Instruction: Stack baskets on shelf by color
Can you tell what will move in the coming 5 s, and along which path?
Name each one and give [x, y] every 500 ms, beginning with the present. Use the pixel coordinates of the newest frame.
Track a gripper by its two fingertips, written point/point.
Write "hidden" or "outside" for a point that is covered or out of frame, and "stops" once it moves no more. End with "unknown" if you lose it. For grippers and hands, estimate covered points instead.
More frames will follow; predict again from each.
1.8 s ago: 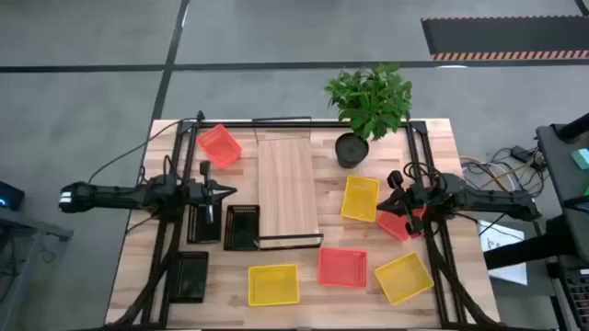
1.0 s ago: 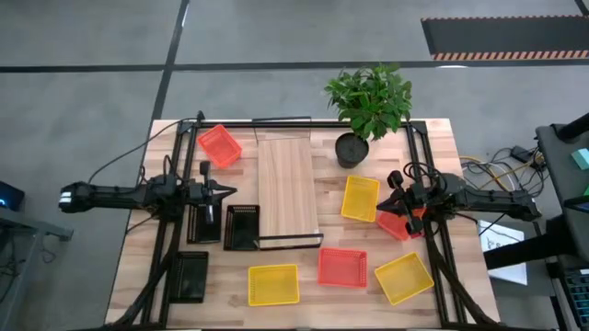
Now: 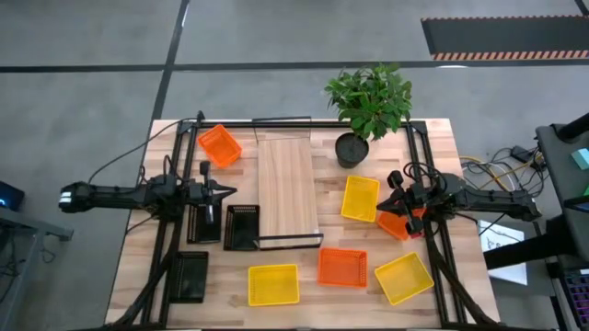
robot's left gripper: [240, 192]/[240, 192] [240, 192]/[240, 192] [239, 191]/[239, 191] [240, 191]/[240, 191] [233, 183]/[233, 183] [212, 165]/[212, 165] [241, 167]/[241, 167] [230, 206]/[230, 206] [221, 218]/[221, 218] [212, 219]/[221, 221] [213, 215]/[223, 217]
robot's right gripper: [376, 208]/[376, 208] [376, 208]/[376, 208] [376, 208]/[376, 208] [380, 204]/[380, 204] [391, 189]/[391, 189] [392, 188]/[392, 188] [393, 184]/[393, 184] [391, 178]/[391, 178] stops

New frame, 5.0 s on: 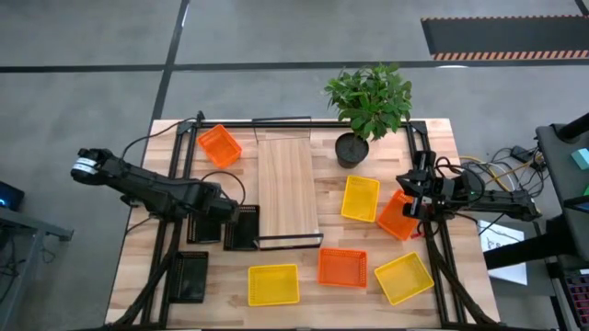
black plastic basket: [204, 221] [204, 221] [202, 221] [201, 218] [215, 197] [243, 170] [272, 154] [285, 150] stops
robot's left gripper: [213, 215]/[223, 217] [213, 215]/[222, 217] [214, 216]/[219, 218] [216, 217]/[217, 217] [218, 204]/[218, 204] [254, 182]/[254, 182] [278, 167]/[278, 167] [287, 162]/[287, 162] stops

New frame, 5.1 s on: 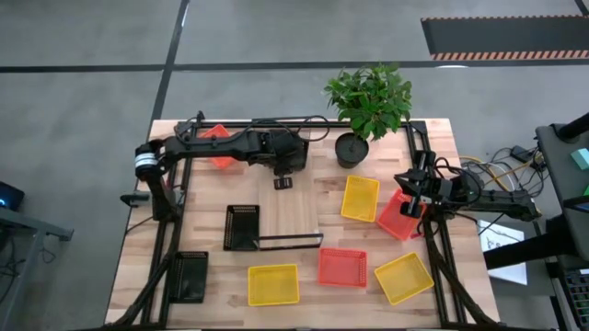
robot's left gripper: [292, 162]/[292, 167] [301, 176]/[301, 176] [303, 168]/[304, 168] [304, 165]/[304, 165] [305, 177]/[305, 177] [278, 182]/[278, 182] [255, 172]/[255, 172] [242, 164]/[242, 165] [238, 162]/[238, 163] [233, 161]/[233, 161] [234, 160]/[234, 160]
robot's right gripper: [388, 177]/[388, 177] [388, 178]/[388, 177] [387, 176]/[387, 176] [386, 177]/[386, 177] [385, 177]/[385, 177] [377, 184]/[377, 184] [355, 195]/[355, 194] [341, 209]/[341, 209] [349, 210]/[350, 209] [339, 203]/[350, 199] [340, 200]/[349, 196]

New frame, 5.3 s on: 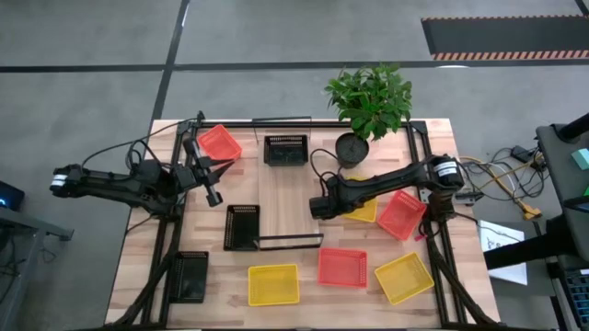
yellow plastic basket: [360, 199] [360, 198] [354, 194] [332, 191] [310, 188] [293, 185] [293, 184] [294, 182] [294, 181] [293, 182] [289, 181]
robot's right gripper: [340, 201]/[348, 197] [343, 202]/[346, 201] [345, 204]/[345, 204] [337, 204]/[337, 204] [309, 204]/[309, 204] [301, 198]/[301, 198] [301, 194]/[301, 194] [301, 194]/[301, 189] [321, 183]/[321, 180] [319, 181]/[319, 181] [315, 182]/[315, 182]

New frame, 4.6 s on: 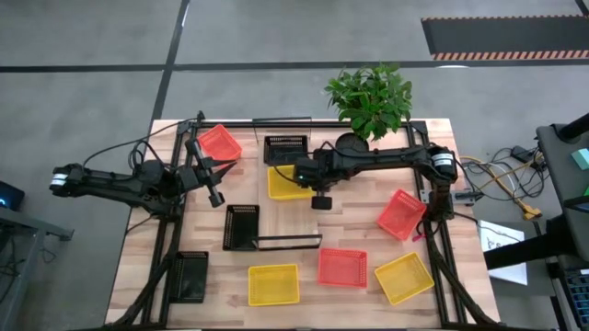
red plastic basket: [342, 267] [342, 267] [342, 267] [342, 267] [342, 267] [342, 267] [342, 267] [349, 258] [358, 248] [356, 219] [342, 209]
robot's right gripper: [315, 182]/[315, 182] [318, 182]/[318, 182] [324, 207]/[324, 207] [335, 248]/[335, 248] [351, 288]/[352, 278] [348, 299]/[349, 286] [350, 293]/[351, 284] [351, 289]/[351, 289] [367, 269]/[367, 269] [364, 238]/[364, 238] [351, 227]/[351, 227]

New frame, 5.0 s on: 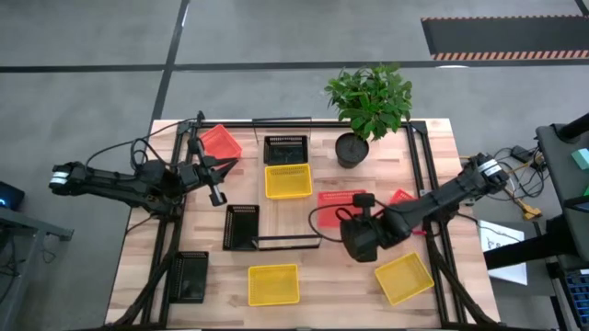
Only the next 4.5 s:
red plastic basket: [342, 209] [331, 209] [321, 211] [313, 214] [312, 215] [312, 215] [313, 214] [313, 213] [309, 213] [306, 213]
robot's right gripper: [351, 227]/[351, 227] [340, 225]/[340, 225] [331, 226]/[331, 226] [323, 229]/[323, 229] [322, 231]/[322, 231] [320, 231]/[320, 230] [318, 231]/[318, 225] [340, 218]/[340, 216] [336, 214]/[336, 214] [337, 212]/[337, 212]

